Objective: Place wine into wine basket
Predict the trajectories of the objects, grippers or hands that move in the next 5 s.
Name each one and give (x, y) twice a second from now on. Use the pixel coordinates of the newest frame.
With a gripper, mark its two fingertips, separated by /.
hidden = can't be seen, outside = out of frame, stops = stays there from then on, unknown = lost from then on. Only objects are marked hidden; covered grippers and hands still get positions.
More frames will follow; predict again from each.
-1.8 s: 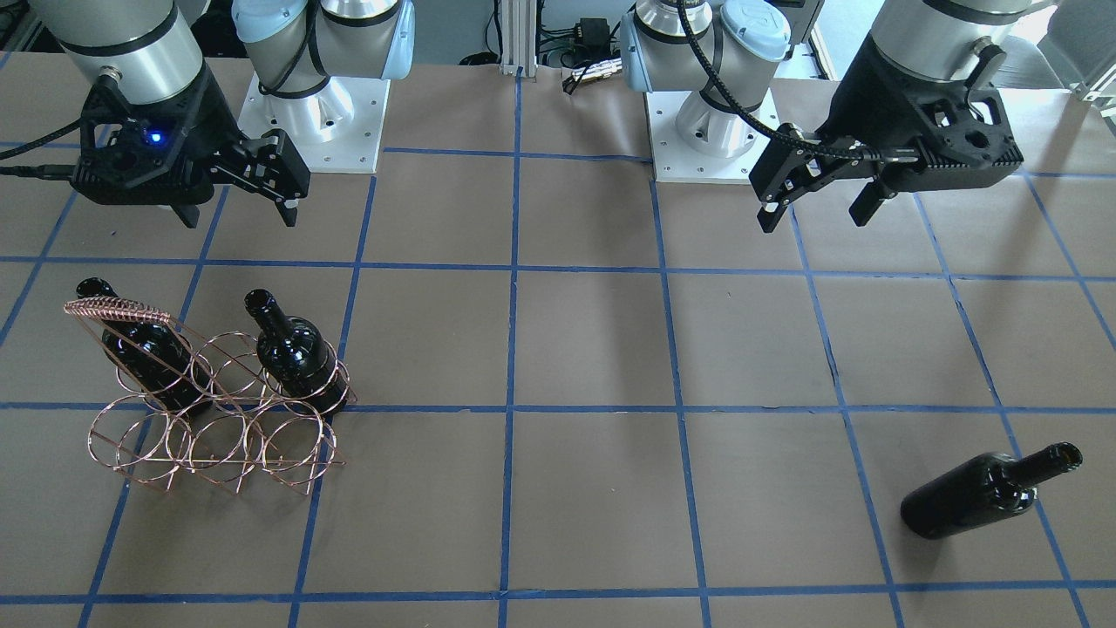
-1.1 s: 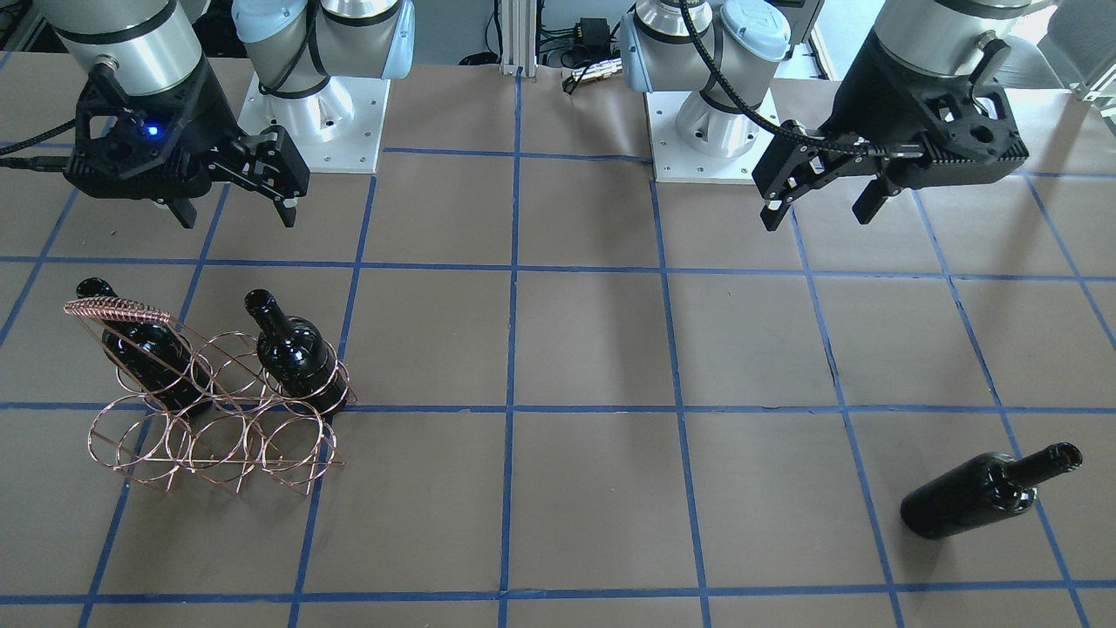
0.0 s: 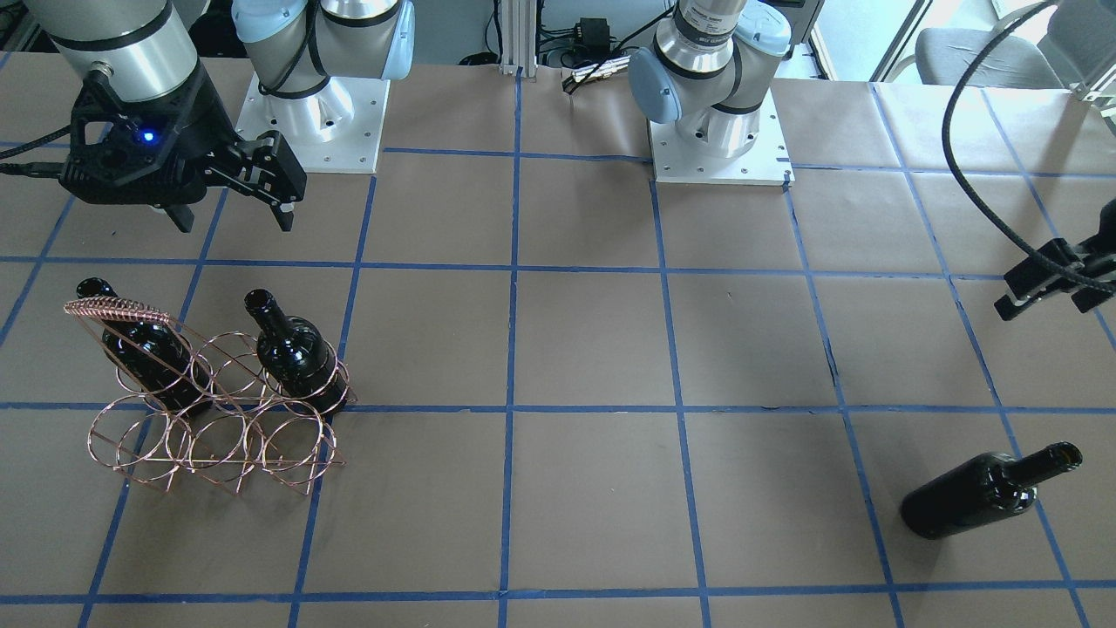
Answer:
dark wine bottle: (982, 494) (982, 494) (982, 494) (982, 494) (981, 493) (980, 492) (964, 484) (930, 468) (896, 452) (811, 407) (662, 326)
robot's left gripper: (1083, 290)/(1007, 300) (1113, 396)/(1037, 401) (1074, 435)/(1003, 437) (1053, 435)/(1006, 436) (1032, 442)/(1011, 443) (1044, 443)/(998, 443) (1056, 455)/(1006, 454) (1044, 456)/(1016, 455) (1000, 437)/(972, 437) (876, 370)/(850, 372) (697, 273)/(672, 279)

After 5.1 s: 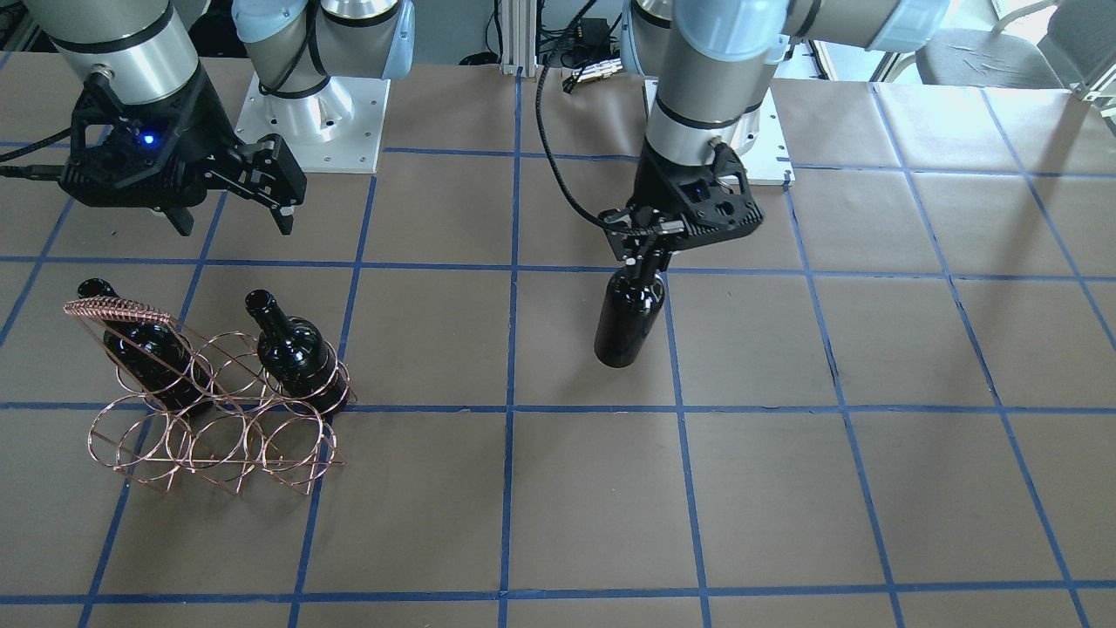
dark wine bottle: (631, 309) (610, 300) (589, 290) (567, 281) (561, 277) stops
robot's left gripper: (663, 255)/(639, 262) (566, 199)/(543, 207) (575, 207)/(553, 215) (593, 226)/(571, 234) (583, 221)/(560, 229) (590, 217)/(552, 230) (641, 212)/(572, 235) (763, 182)/(688, 200) (818, 179)/(731, 182) (839, 180)/(749, 177) (842, 178)/(752, 174)
robot's right gripper: (284, 225)/(189, 222) (287, 224)/(193, 222) (288, 225)/(193, 222) (287, 225)/(192, 222) (285, 225)/(191, 222) (281, 223)/(185, 219) (288, 220)/(192, 217) (337, 219)/(245, 213) (446, 215)/(362, 206) (551, 220)/(474, 214) (584, 223)/(514, 215)

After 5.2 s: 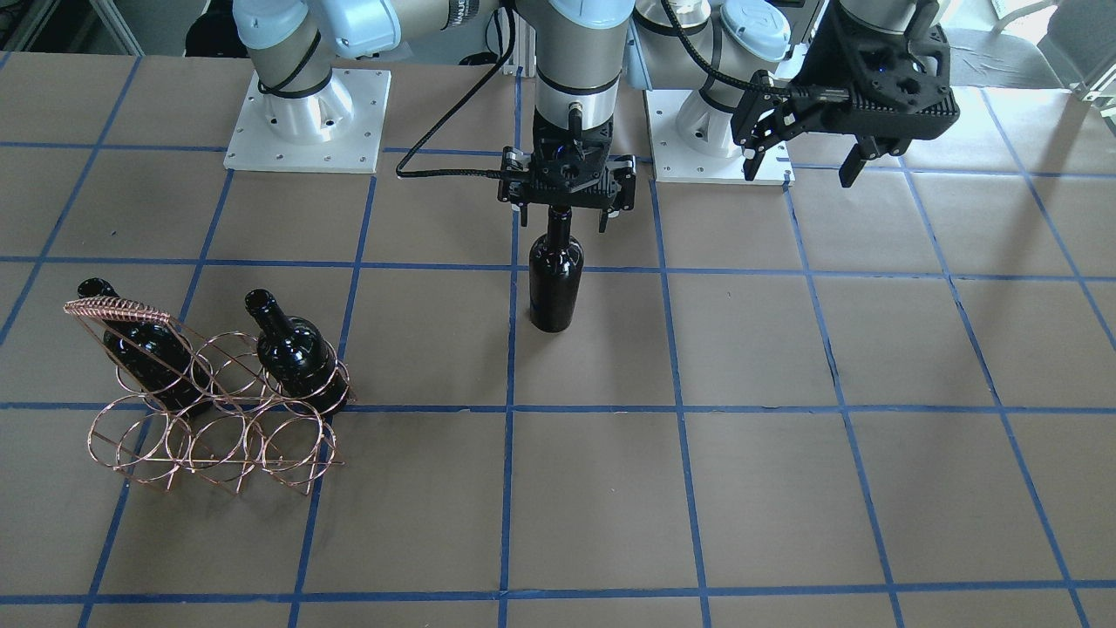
dark wine bottle: (555, 274) (555, 274) (555, 274) (552, 272) (541, 265) (460, 253) (328, 239) (257, 257) (219, 293) (188, 323) (193, 327)
robot's right gripper: (587, 222)/(518, 213) (579, 223)/(512, 214) (581, 229)/(521, 222) (561, 228)/(536, 226) (560, 224)/(535, 222) (476, 193)/(449, 188) (329, 180)/(298, 173) (202, 191)/(167, 185) (169, 250)/(133, 246) (163, 271)/(127, 268) (166, 273)/(131, 271)

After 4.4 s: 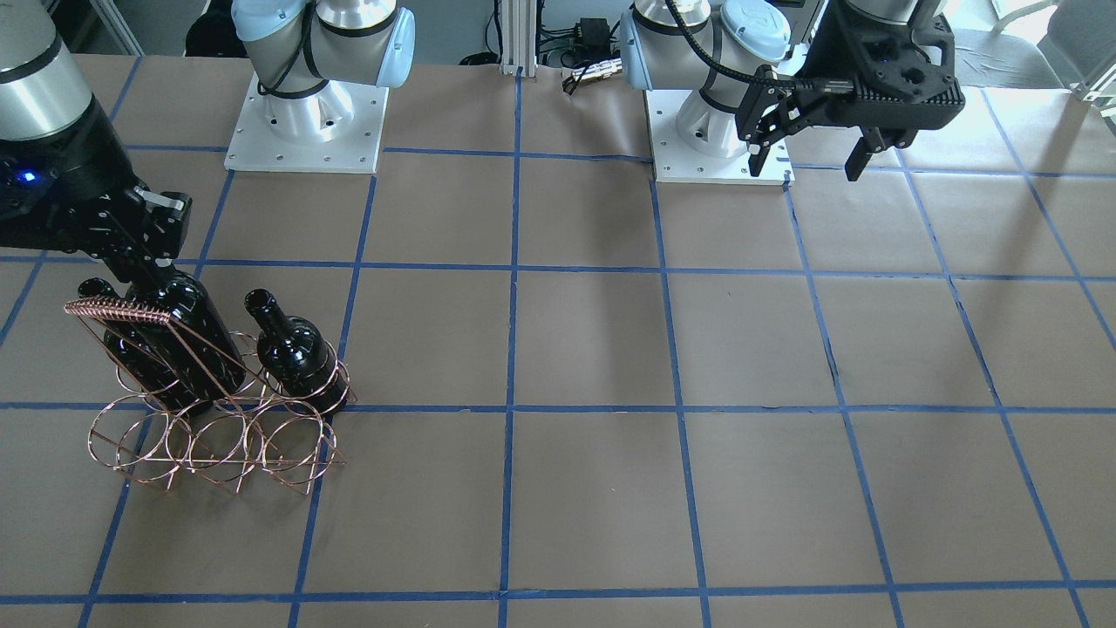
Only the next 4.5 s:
dark wine bottle: (187, 323) (192, 326) (198, 331) (209, 343) (215, 350) stops
robot's right gripper: (162, 270)/(126, 267) (164, 273)/(129, 271) (174, 277)/(140, 276) (187, 291)/(154, 292) (198, 295)/(167, 296) (200, 305)/(170, 305) (203, 303)/(148, 302) (225, 263)/(159, 258) (312, 236)/(248, 228) (317, 233)/(250, 225)

